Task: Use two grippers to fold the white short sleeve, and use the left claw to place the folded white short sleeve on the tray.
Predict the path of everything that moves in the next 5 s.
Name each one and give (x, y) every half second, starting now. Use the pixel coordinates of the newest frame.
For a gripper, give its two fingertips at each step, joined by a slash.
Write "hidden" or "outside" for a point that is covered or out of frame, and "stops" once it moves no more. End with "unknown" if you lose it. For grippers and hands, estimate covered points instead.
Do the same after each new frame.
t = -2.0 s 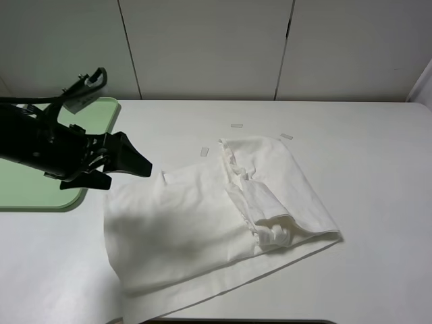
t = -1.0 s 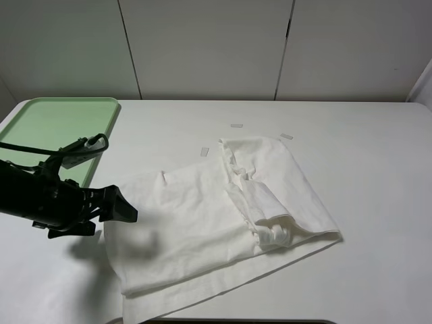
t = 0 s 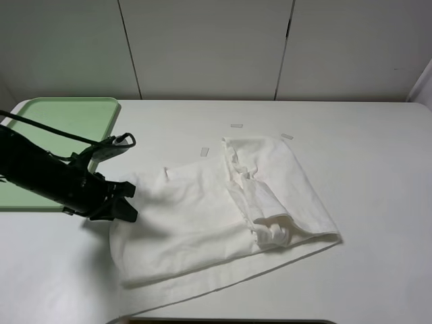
white short-sleeve shirt: (217, 221) (167, 207) (162, 201) (193, 197) (207, 196) (213, 195) (213, 200) stops
left gripper: (136, 216)/(131, 217) (89, 182)/(86, 180) (112, 165)/(109, 163) (180, 144)/(176, 143) (224, 137)/(220, 137) (252, 139)/(243, 138) (251, 140)/(222, 141) (195, 144)/(165, 150) (176, 164)/(143, 169) (176, 173)/(142, 179) (184, 184)/(151, 195)

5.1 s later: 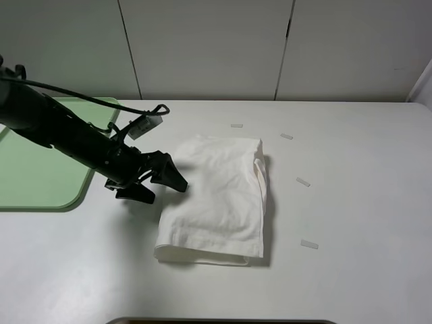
white short-sleeve shirt: (213, 200) (212, 200) (162, 177) (102, 155) (57, 145) (43, 145) (40, 151) stops
left gripper: (186, 188)/(153, 199) (185, 198)/(164, 201) (135, 169)/(131, 168) (75, 145)/(72, 142) (27, 139)/(23, 137) (10, 140)/(7, 138) (13, 119)/(0, 119) (11, 88)/(0, 91) outside outside outside

